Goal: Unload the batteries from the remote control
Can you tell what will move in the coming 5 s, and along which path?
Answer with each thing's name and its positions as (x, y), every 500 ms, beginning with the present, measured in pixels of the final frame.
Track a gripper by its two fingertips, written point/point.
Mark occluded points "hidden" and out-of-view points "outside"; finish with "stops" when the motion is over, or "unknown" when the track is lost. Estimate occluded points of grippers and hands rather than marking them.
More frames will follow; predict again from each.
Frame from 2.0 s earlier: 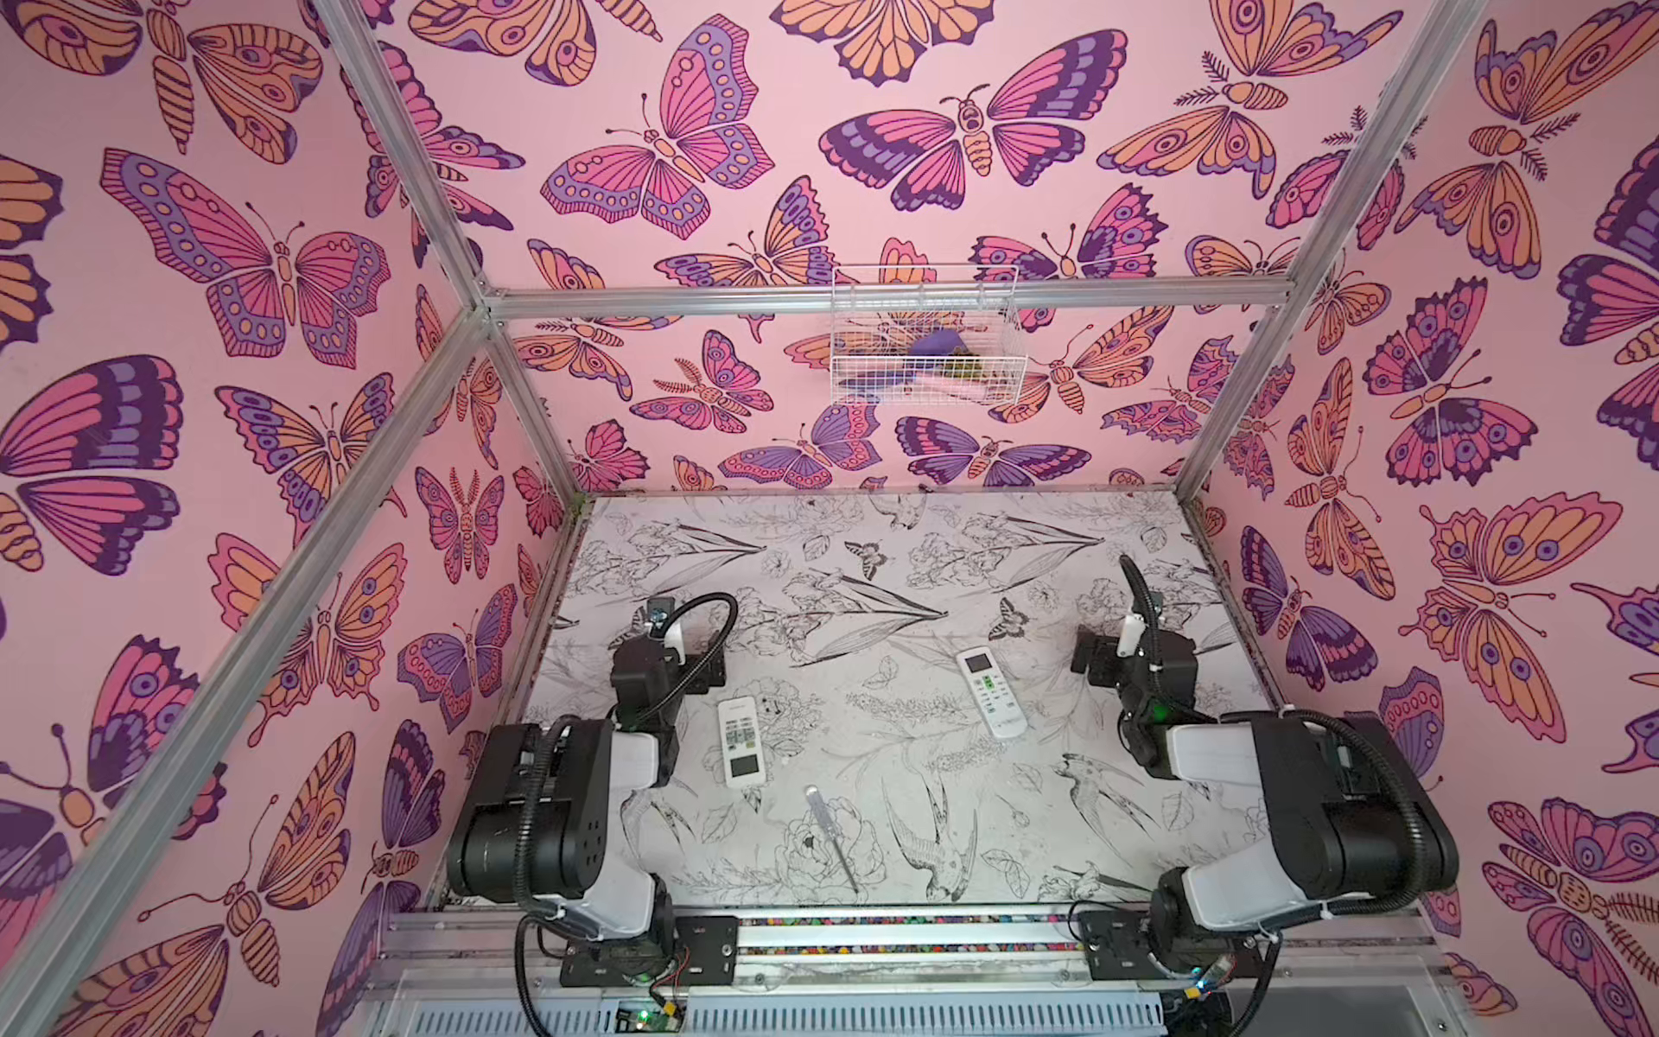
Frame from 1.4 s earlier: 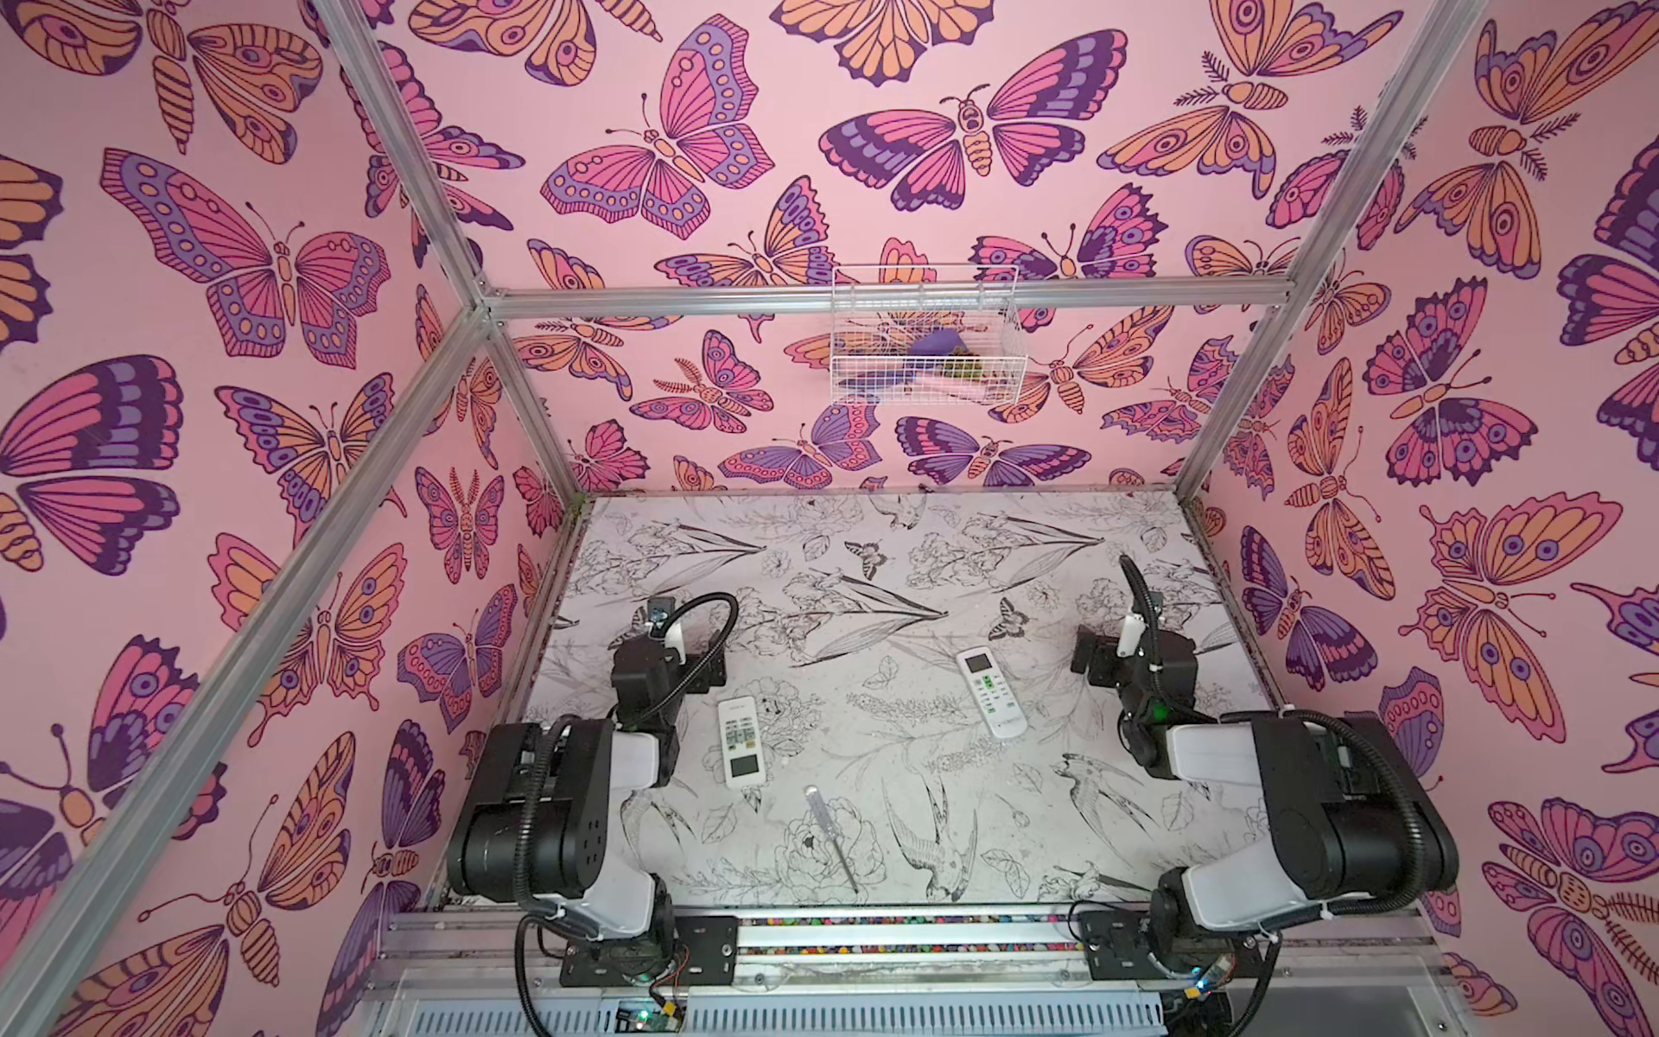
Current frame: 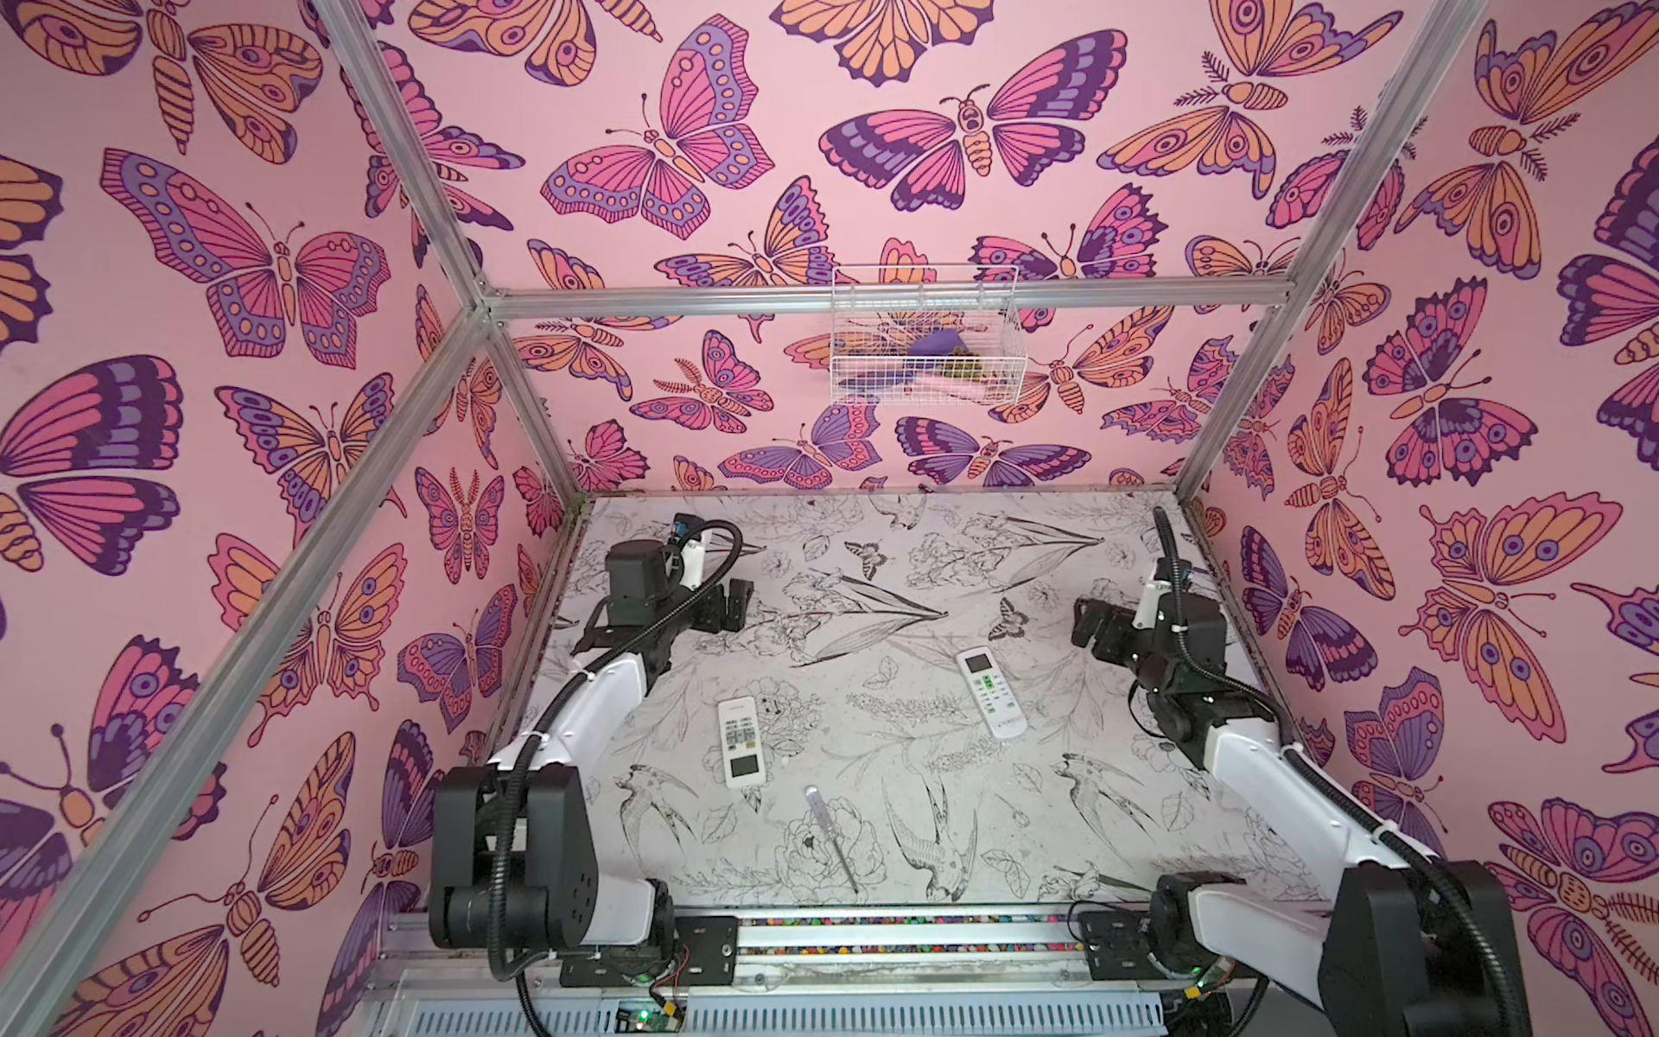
white remote control with green buttons: (990, 692) (990, 692) (990, 692) (989, 692) (987, 692) (983, 686) (974, 654) (962, 625) (936, 642) (919, 658) (904, 670)
robot's left gripper: (692, 577)/(750, 586) (703, 607)/(760, 613) (704, 609)/(760, 615) (702, 613)/(758, 618) (699, 614)/(755, 619) (699, 609)/(754, 618) (758, 524)/(803, 568) (837, 523)/(838, 601) (860, 578)/(845, 636) (874, 597)/(859, 642) (883, 623)/(870, 655)
robot's right gripper: (1077, 603)/(1137, 620) (1003, 673)/(1062, 678) (974, 706)/(1033, 699) (972, 722)/(1024, 711) (972, 717)/(1012, 708) (973, 716)/(1005, 707) (965, 689)/(997, 676) (958, 656)/(986, 633) (942, 686)/(960, 655) (928, 697)/(941, 665) (916, 704)/(925, 671)

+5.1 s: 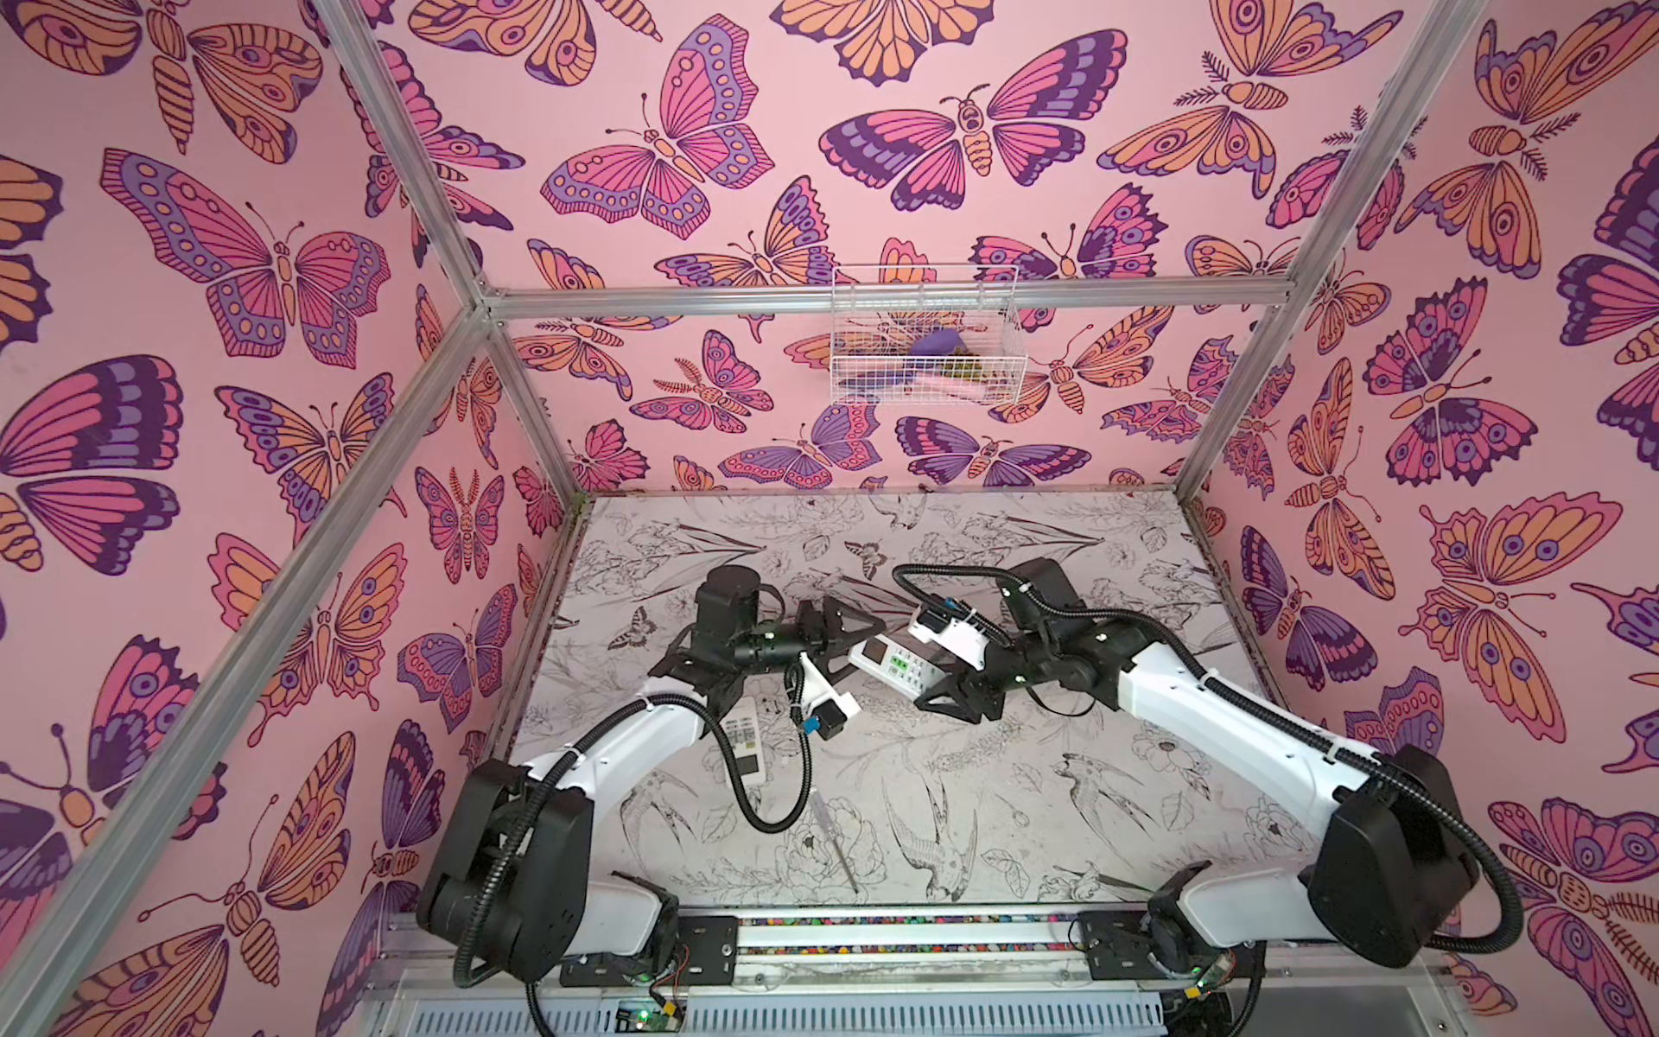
white remote control with green buttons: (902, 671) (900, 674) (900, 674) (898, 657) (893, 630) (885, 603) (872, 614) (869, 673) (883, 674) (888, 677) (894, 682)
white battery cover: hidden hidden hidden hidden hidden (923, 597) (908, 601) (902, 662) (917, 661) stops
robot's left gripper: (883, 626)/(871, 656) (882, 639)/(874, 658) (878, 651)/(873, 659) (872, 647)/(868, 656) (857, 610)/(855, 622) (847, 606)/(849, 617) (844, 624)/(850, 630) (846, 690)/(852, 693) (860, 693)/(865, 694) stops
robot's right gripper: (916, 703)/(925, 671) (919, 708)/(927, 675) (920, 708)/(928, 675) (944, 708)/(965, 653) (985, 661)/(1042, 616) (983, 641)/(1046, 617) (979, 635)/(1039, 621) (959, 660)/(1007, 657) (941, 678)/(972, 676) (929, 669)/(950, 669) (922, 669)/(935, 669)

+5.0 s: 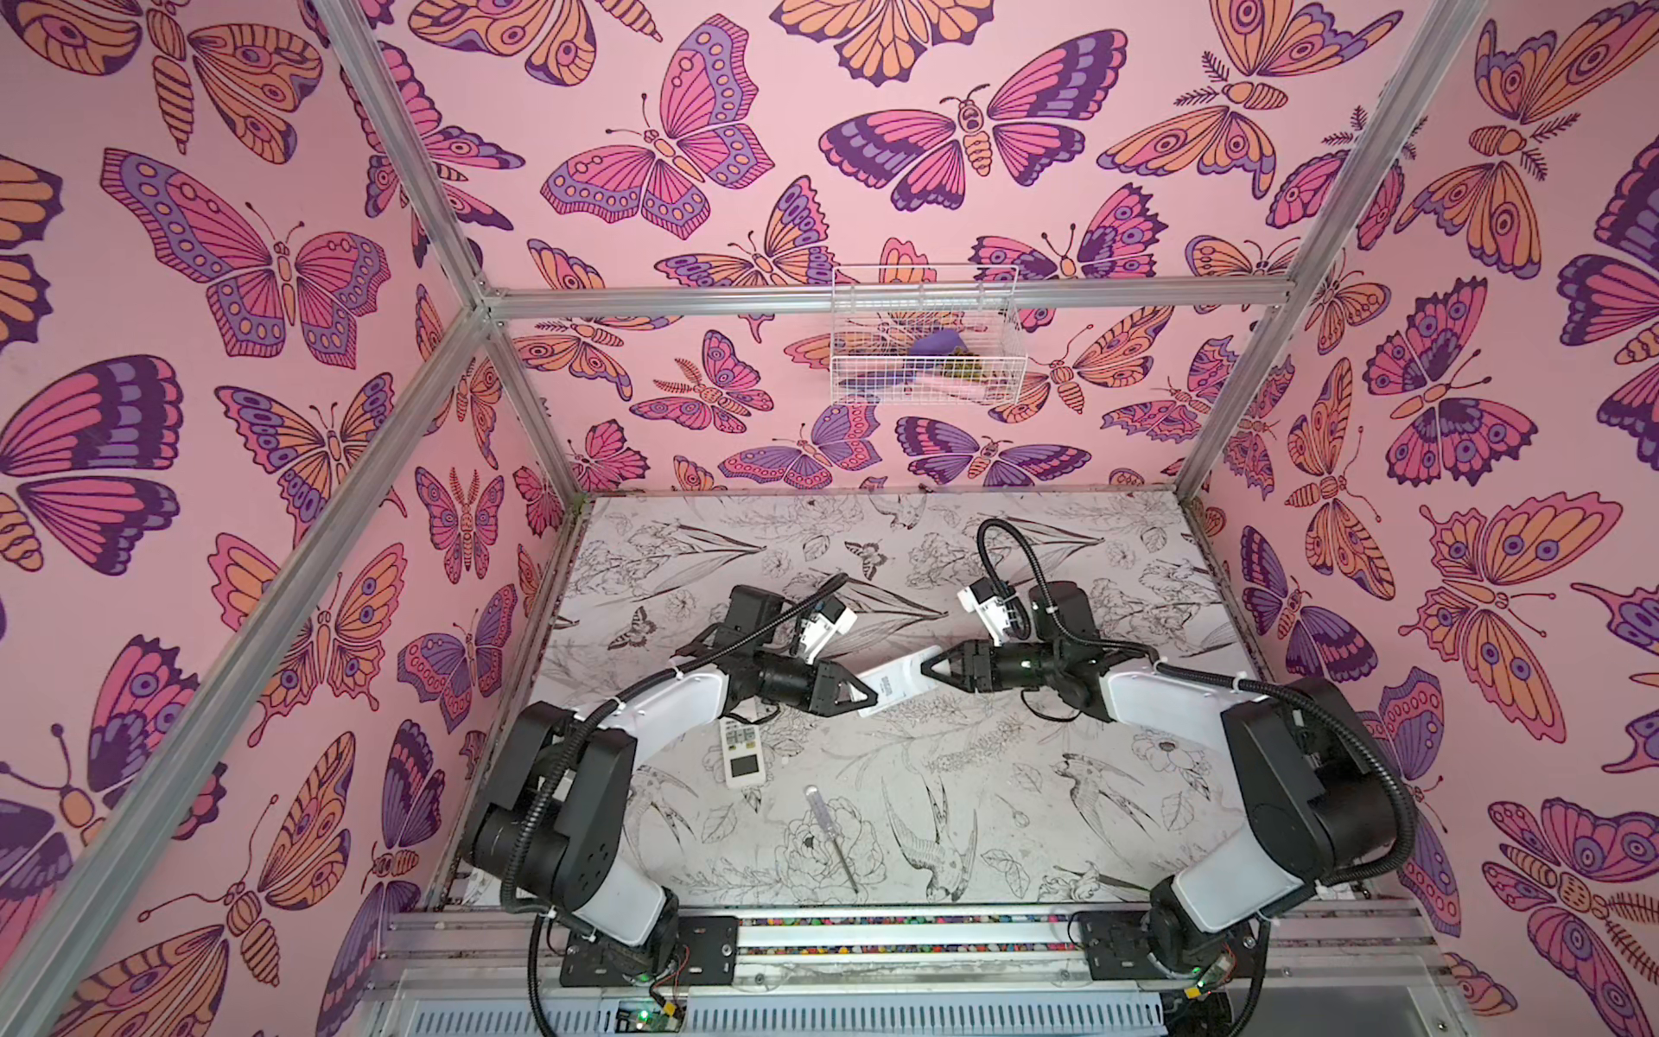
white remote control with green buttons: (894, 682) (894, 682) (895, 683) (897, 685) (897, 688) (897, 690) (900, 694) (910, 699) (920, 704) stops
robot's left gripper: (871, 699)/(876, 700) (871, 700)/(876, 702) (870, 704)/(875, 705) (867, 704)/(873, 705) (868, 706)/(874, 707) (870, 709)/(876, 710) (871, 711)/(877, 713) (877, 712)/(883, 713) (897, 720)/(904, 720) stops
robot's right gripper: (922, 669)/(935, 669) (926, 668)/(935, 668) (930, 673)/(939, 673) (934, 676)/(943, 676) (934, 677)/(941, 677) (937, 686)/(940, 686) (939, 685)/(941, 685) (980, 686)/(984, 686) (1072, 686)/(1077, 687) (1097, 702)/(1103, 703) (1096, 708)/(1101, 710)

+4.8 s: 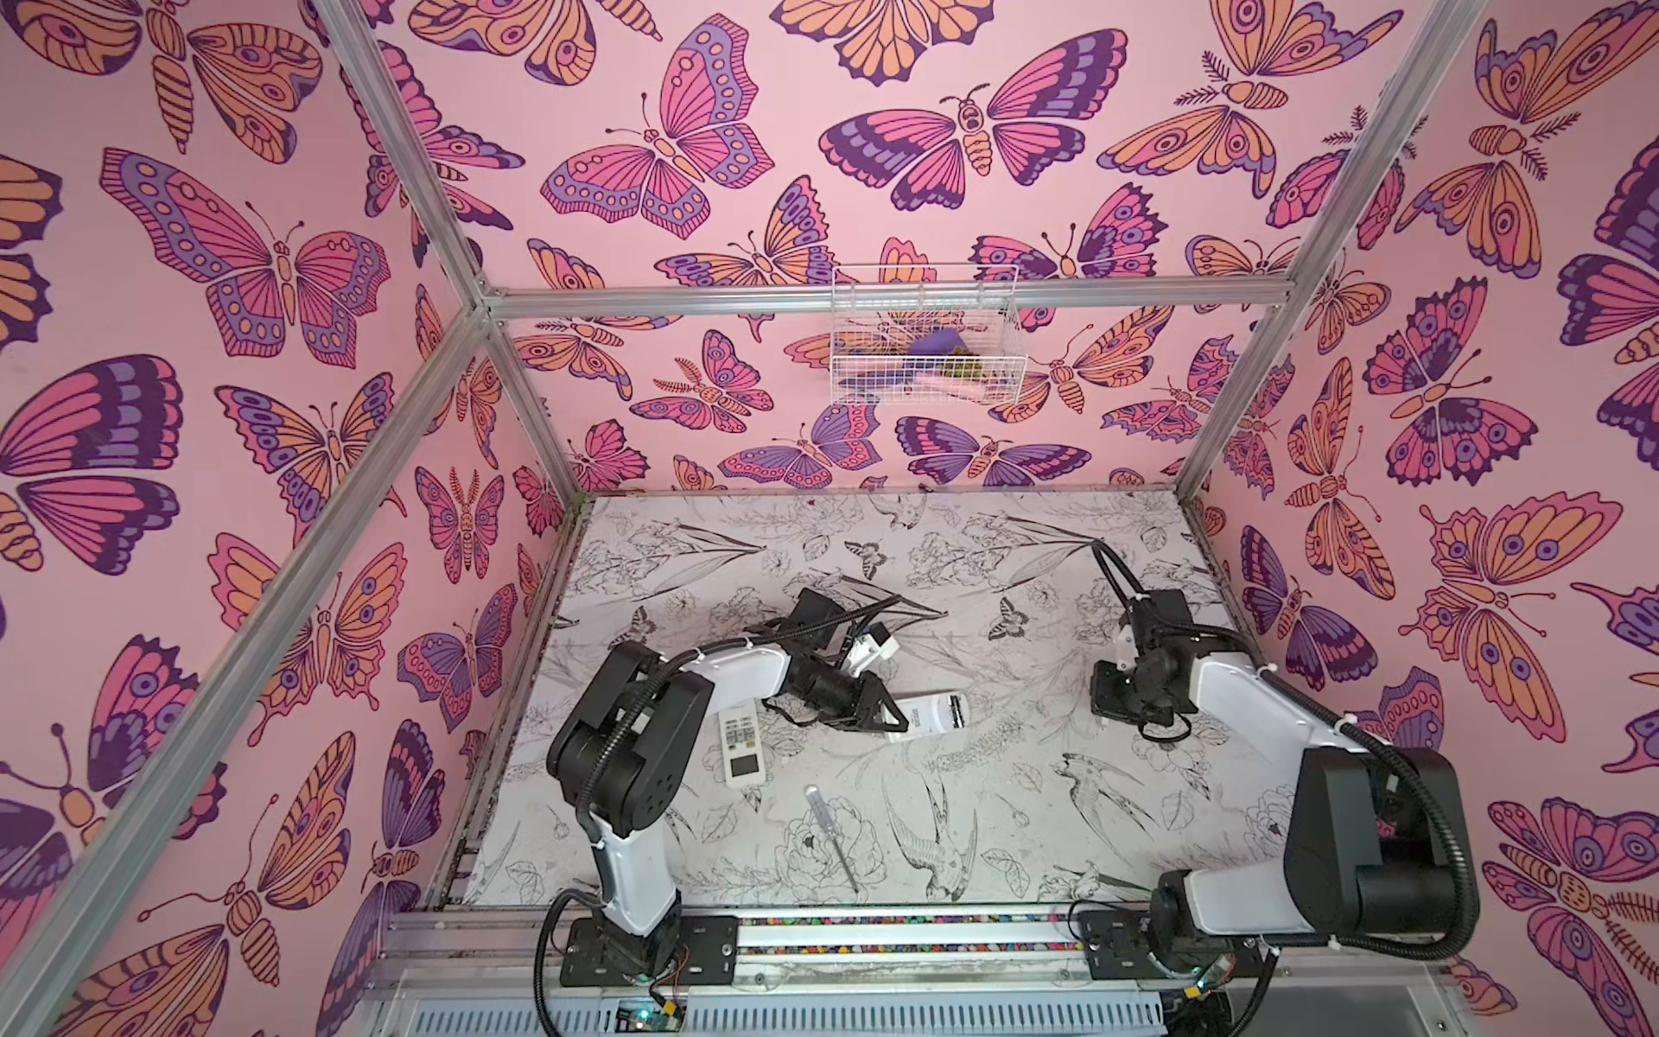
clear-handled screwdriver: (829, 837) (829, 837) (829, 837) (829, 837) (829, 837) (829, 837) (829, 837) (829, 837) (829, 837) (844, 806) (861, 770)
robot's left gripper: (900, 729)/(906, 729) (896, 730)/(904, 729) (874, 726)/(893, 724) (852, 707)/(884, 710) (832, 685)/(873, 702) (768, 643)/(819, 659) (664, 623)/(721, 618) (632, 621)/(692, 611) stops
robot's right gripper: (1097, 707)/(1103, 708) (1093, 706)/(1100, 708) (1087, 708)/(1097, 711) (1082, 706)/(1097, 711) (1074, 695)/(1102, 703) (993, 710)/(1038, 709) (875, 789)/(914, 768) (822, 811)/(850, 791) (807, 822)/(828, 805) (813, 817)/(824, 809) (823, 786)/(832, 780)

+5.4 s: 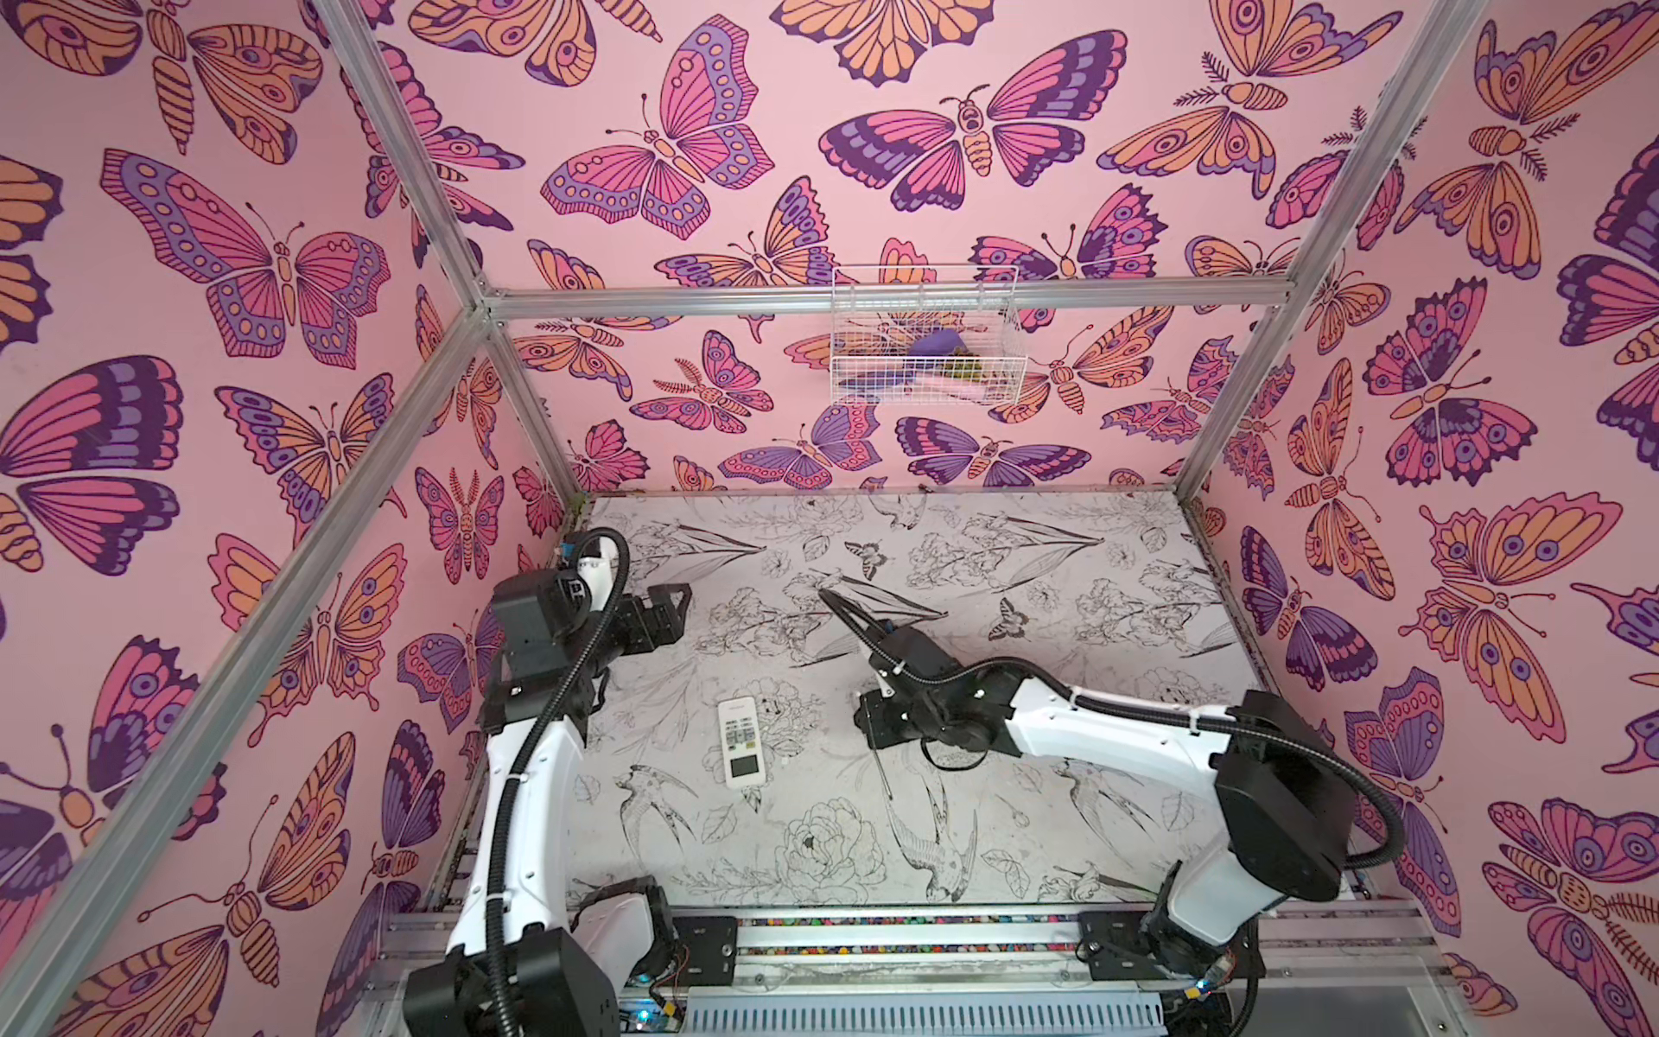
clear-handled screwdriver: (874, 744) (914, 703) (951, 692) (965, 674) (969, 671) (970, 673) (970, 674) (970, 674) (952, 670) (916, 648) (881, 625)
robot's left gripper: (633, 599)/(688, 589) (712, 538)/(764, 538) (804, 585)/(849, 582) (877, 627)/(915, 632) (912, 662)/(943, 669) (936, 683)/(957, 690) (944, 687)/(949, 689) (948, 691)/(950, 691) (934, 680)/(936, 681) (878, 637)/(879, 638) (844, 639)/(845, 641)
robot's right gripper: (855, 719)/(865, 717) (910, 662)/(919, 665) (963, 647)/(971, 652) (985, 646)/(990, 654) (993, 647)/(995, 655) (997, 647)/(998, 656) (995, 651)/(996, 659) (997, 652)/(998, 660) (1008, 632)/(1014, 665) (1025, 625)/(1053, 661) (972, 633)/(1006, 640)

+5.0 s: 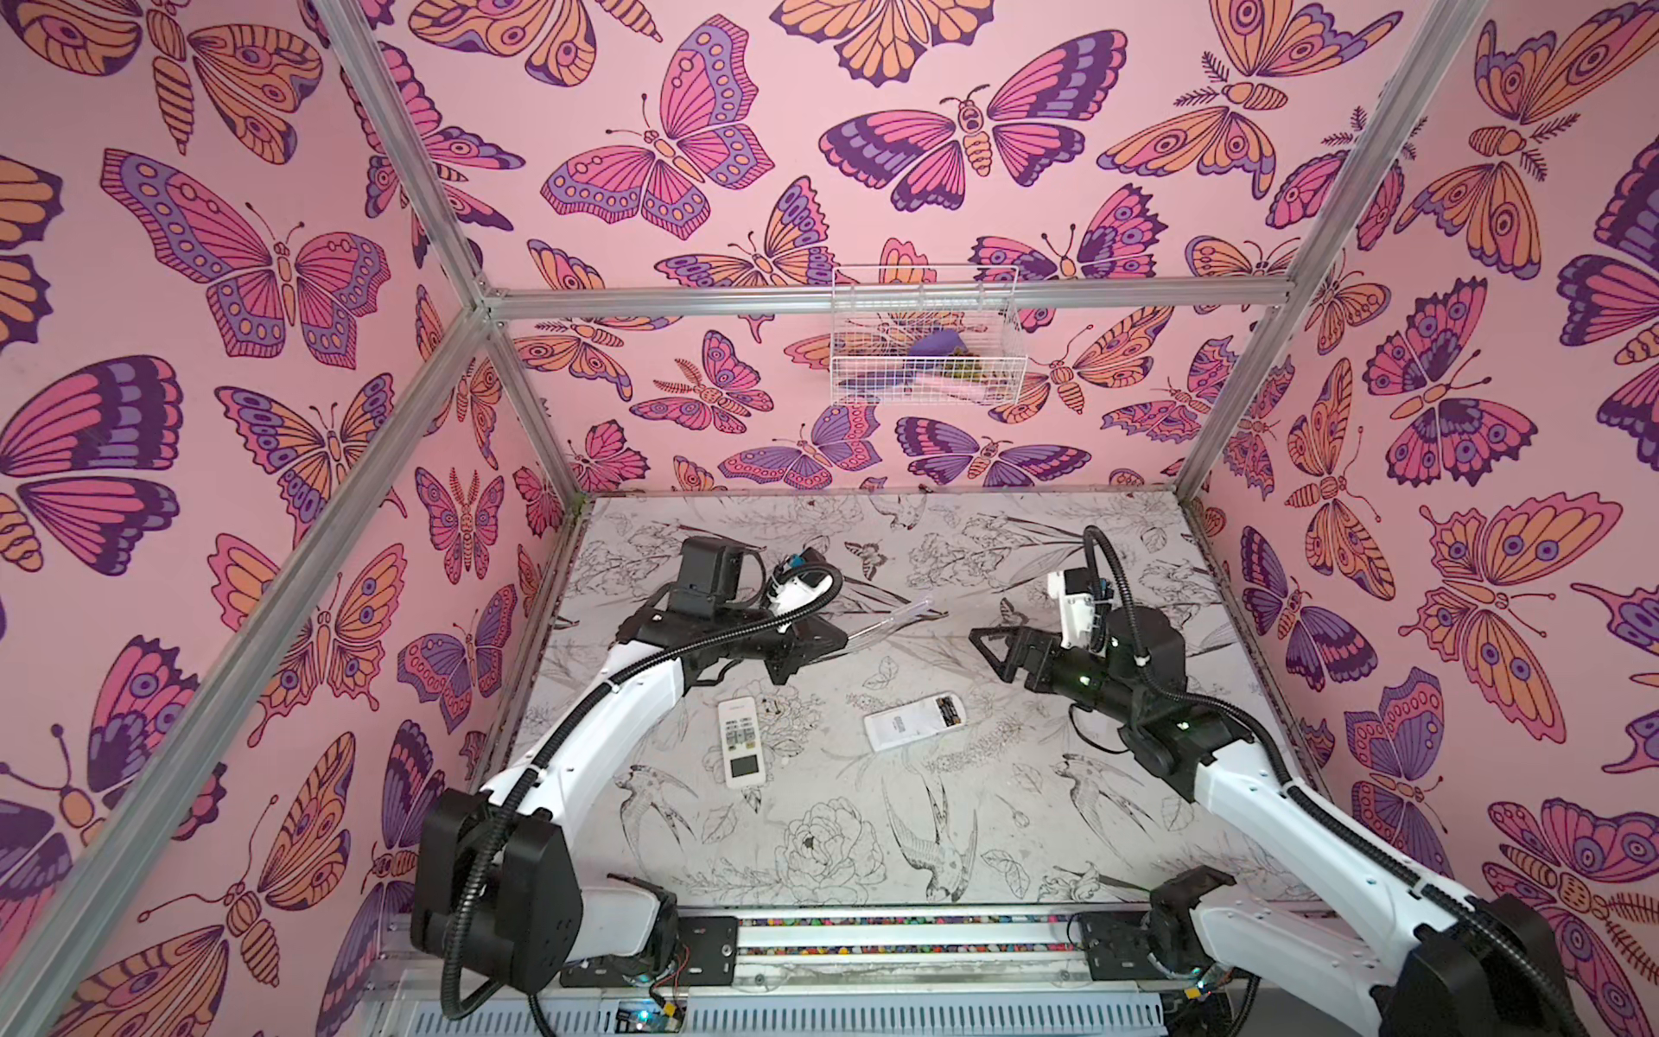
clear-handled screwdriver: (881, 625) (884, 633) (886, 640) (887, 643) (887, 643) (887, 643) (910, 649) (1006, 658) (1100, 685) (1136, 707) (1141, 710)
robot's left gripper: (844, 639)/(845, 641) (840, 651)/(841, 653) (840, 658)/(840, 660) (843, 660)/(843, 662) (843, 661)/(843, 663) (842, 663)/(842, 665) (834, 647)/(842, 676) (834, 613)/(855, 654) (894, 625)/(917, 676) (933, 657)/(955, 713) (926, 676)/(948, 730)
robot's right gripper: (972, 633)/(1006, 640) (954, 647)/(972, 638) (940, 646)/(945, 636) (895, 660)/(897, 649) (882, 661)/(884, 653) (878, 651)/(879, 649) (903, 659)/(905, 656) (998, 655)/(1003, 651) (1106, 693)/(1117, 689) (1131, 708)/(1142, 706) (1131, 711)/(1143, 709)

